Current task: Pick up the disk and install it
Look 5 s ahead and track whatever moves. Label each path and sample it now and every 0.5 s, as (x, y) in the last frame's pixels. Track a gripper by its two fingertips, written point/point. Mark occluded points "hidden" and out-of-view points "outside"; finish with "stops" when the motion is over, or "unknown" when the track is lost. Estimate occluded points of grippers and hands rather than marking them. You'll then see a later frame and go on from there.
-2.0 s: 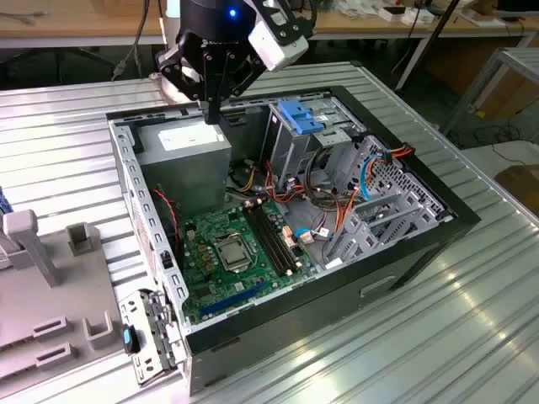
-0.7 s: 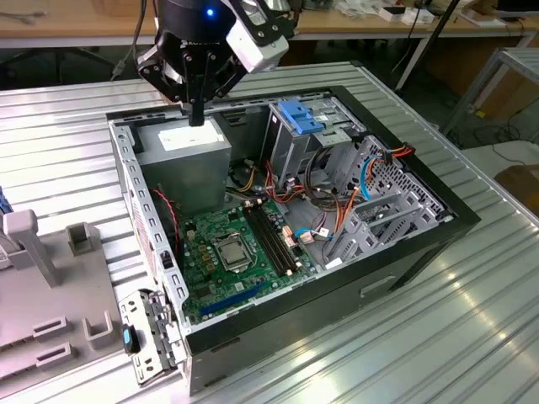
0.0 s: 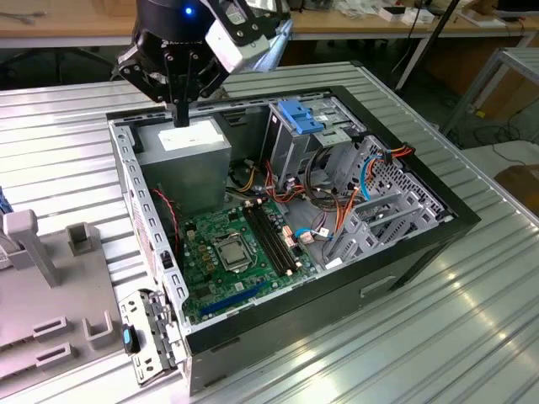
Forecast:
gripper: (184, 125)/(183, 125) (172, 127)/(171, 127) (159, 129)/(159, 129) (149, 130)/(148, 130) (134, 133)/(133, 133) (123, 135)/(122, 135) (107, 137)/(107, 137) (93, 137)/(93, 137) (76, 138)/(75, 138) (59, 141)/(59, 141) (52, 143)/(51, 143)

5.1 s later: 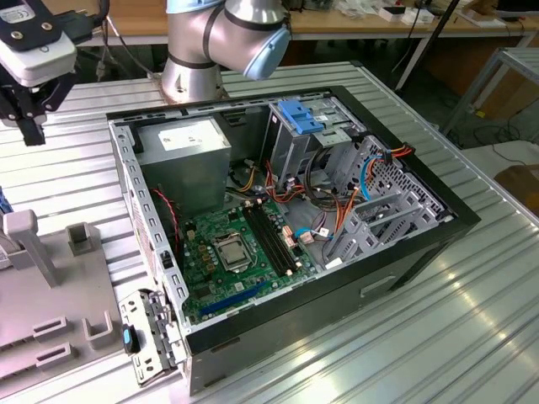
gripper: (47, 143)/(46, 143) (22, 147)/(22, 147) (4, 150)/(4, 150) outside outside outside outside outside outside stops

